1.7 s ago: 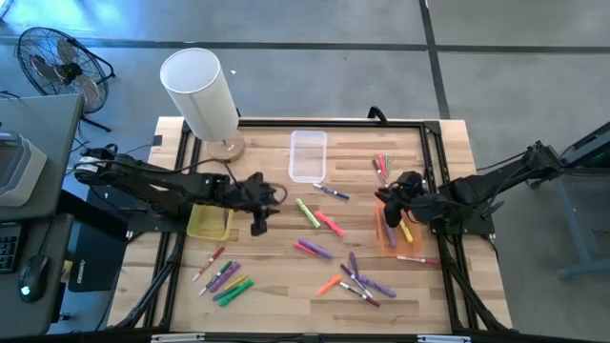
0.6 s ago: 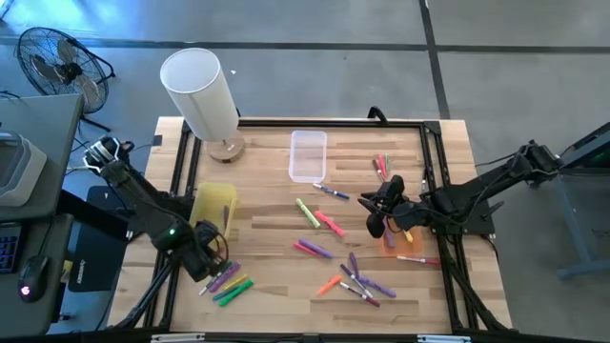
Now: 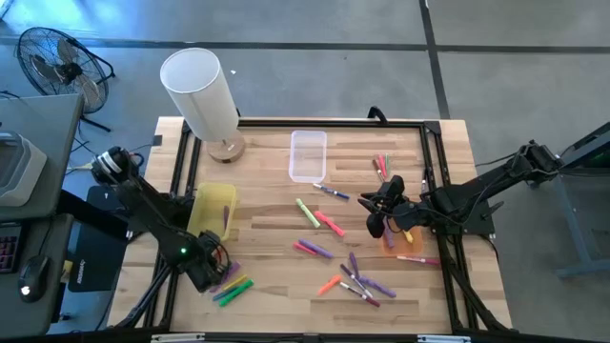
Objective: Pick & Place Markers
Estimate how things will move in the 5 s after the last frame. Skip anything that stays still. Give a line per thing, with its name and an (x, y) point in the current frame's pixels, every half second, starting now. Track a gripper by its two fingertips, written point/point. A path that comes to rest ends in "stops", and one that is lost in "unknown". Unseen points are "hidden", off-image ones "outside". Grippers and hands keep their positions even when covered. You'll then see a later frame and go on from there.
thin red marker: hidden hidden hidden hidden hidden (299, 153) (310, 147) (315, 161) stops
robot's left gripper: (204, 262)/(209, 266) (207, 267)/(209, 268) (207, 270)/(208, 271) (217, 268)/(217, 269) (261, 210)/(261, 211) (295, 145)/(296, 146) (305, 148)/(306, 148) (306, 146)/(310, 146) (311, 154)/(312, 155) (294, 192)/(294, 192) (280, 228)/(280, 228)

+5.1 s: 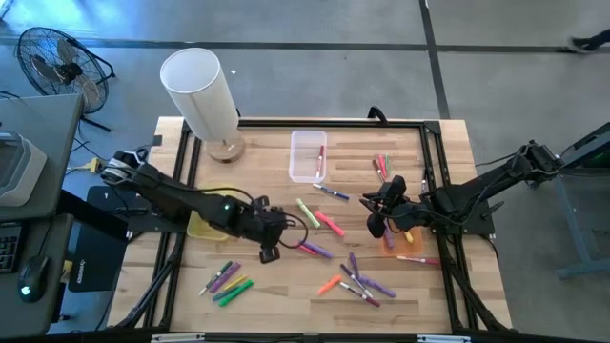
robot's left gripper: (282, 231)/(282, 231) (272, 234)/(272, 235) (272, 229)/(272, 229) (273, 232)/(273, 232) (273, 232)/(273, 232) (273, 232)/(273, 232) (270, 239)/(270, 239) stops
robot's right gripper: (360, 200)/(362, 196) (360, 200)/(362, 197) (360, 200)/(362, 196) (360, 200)/(362, 196) (359, 202)/(362, 198) (339, 206)/(339, 205) (331, 220)/(334, 215) (333, 227)/(336, 220) (335, 228)/(337, 222) (337, 229)/(338, 226) (358, 214)/(360, 211)

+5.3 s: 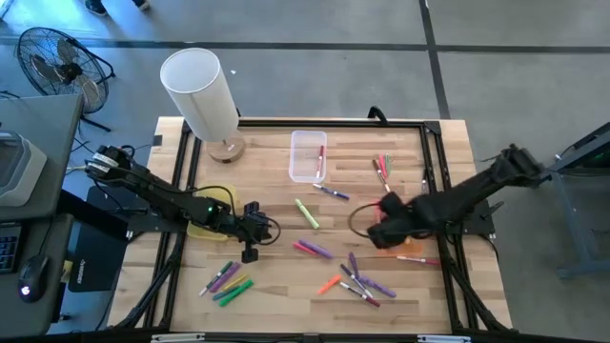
pink highlighter: (380, 221) (396, 224) (396, 224) (396, 225) (396, 226) (396, 227) (397, 228) stops
robot's left gripper: (272, 238)/(272, 238) (272, 238)/(272, 238) (273, 233)/(273, 233) (282, 217)/(284, 226) (296, 222)/(296, 232) (317, 214)/(314, 223) (312, 212)/(308, 221) (310, 214)/(306, 221) (310, 213)/(308, 216) (345, 212)/(343, 215) (349, 220)/(348, 223)
robot's right gripper: (387, 222)/(390, 220) (400, 231)/(404, 229) (398, 230)/(404, 228) (396, 226)/(401, 223) (392, 224)/(397, 221) (387, 223)/(392, 220) (387, 223)/(392, 220) (386, 224)/(391, 221) (386, 224)/(391, 220) (386, 209)/(390, 205) (376, 202)/(380, 197)

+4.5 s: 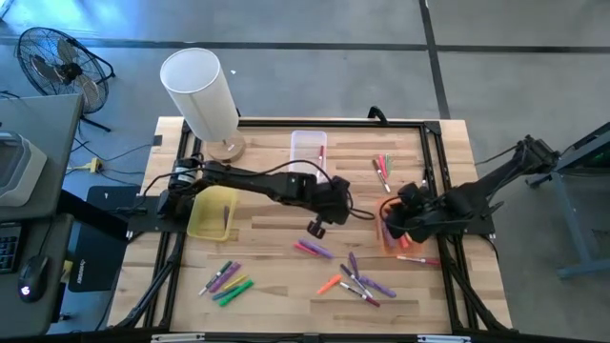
light green highlighter: hidden hidden hidden (335, 196) (335, 196) (335, 199) (345, 200) (362, 199) (378, 202) (388, 220) (392, 231)
robot's left gripper: (345, 212)/(343, 215) (349, 220)/(348, 223) (332, 214)/(332, 218) (335, 195)/(336, 199) (336, 195)/(336, 200) (336, 198)/(336, 202) (336, 199)/(336, 208) (324, 190)/(324, 204) (269, 189)/(273, 200) (254, 198)/(258, 207) (252, 192)/(257, 202)
robot's right gripper: (386, 209)/(390, 205) (376, 202)/(380, 197) (366, 209)/(369, 204) (348, 213)/(350, 207) (328, 214)/(332, 203) (320, 208)/(323, 201) (321, 207)/(322, 202) (329, 206)/(331, 202) (375, 216)/(378, 214) (397, 234)/(400, 232) (396, 236)/(402, 232)

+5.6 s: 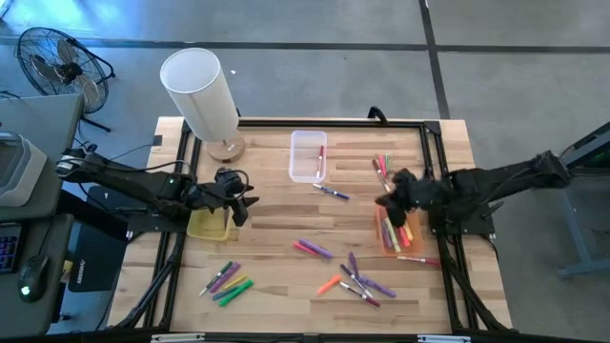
thin green marker: (387, 166) (387, 166) (387, 166) (387, 166) (387, 166) (387, 166) (387, 166) (388, 166) (389, 165) (392, 152) (366, 161)
robot's left gripper: (255, 188)/(260, 198) (252, 186)/(257, 196) (251, 187)/(256, 197) (252, 191)/(256, 202) (252, 192)/(256, 203) (251, 192)/(255, 203) (252, 191)/(256, 202) (252, 191)/(256, 202) (252, 192)/(256, 203) (259, 191)/(263, 202) (283, 191)/(286, 203)
robot's right gripper: (374, 201)/(375, 200) (359, 161)/(359, 161) (364, 157)/(364, 157) (370, 160)/(370, 159) (376, 153)/(382, 149) (389, 156)/(395, 154) (388, 161)/(393, 160) (388, 165)/(393, 163) (390, 167)/(392, 167) (393, 152)/(394, 152) (367, 153)/(368, 152)

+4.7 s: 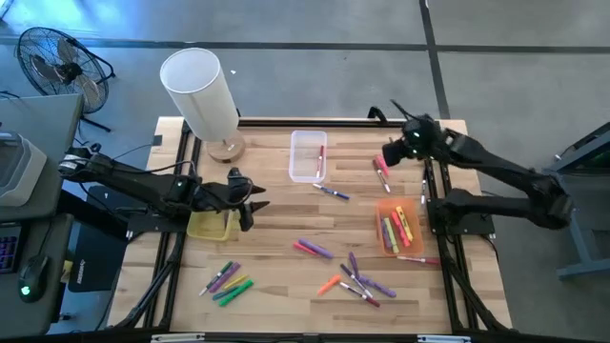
thin green marker: (393, 146) (347, 171) (318, 191) (302, 197) (296, 197) (292, 197) (292, 197) (292, 199) (285, 200) (251, 194) hidden
robot's left gripper: (266, 191)/(270, 202) (290, 192)/(293, 204) (296, 196)/(297, 209) (296, 195)/(298, 208) (298, 196)/(299, 209) (302, 197)/(303, 210) (302, 201)/(303, 208) (303, 205)/(303, 208) (297, 206)/(298, 210) (239, 199)/(241, 201) (216, 206)/(218, 208)
robot's right gripper: (389, 146)/(390, 145) (347, 169)/(347, 168) (314, 195)/(314, 194) (300, 197)/(300, 195) (292, 199)/(292, 197) (292, 199)/(292, 197) (292, 200)/(292, 198) (292, 201)/(292, 198) (301, 199)/(304, 192) (318, 209)/(323, 202) (321, 216)/(325, 208)

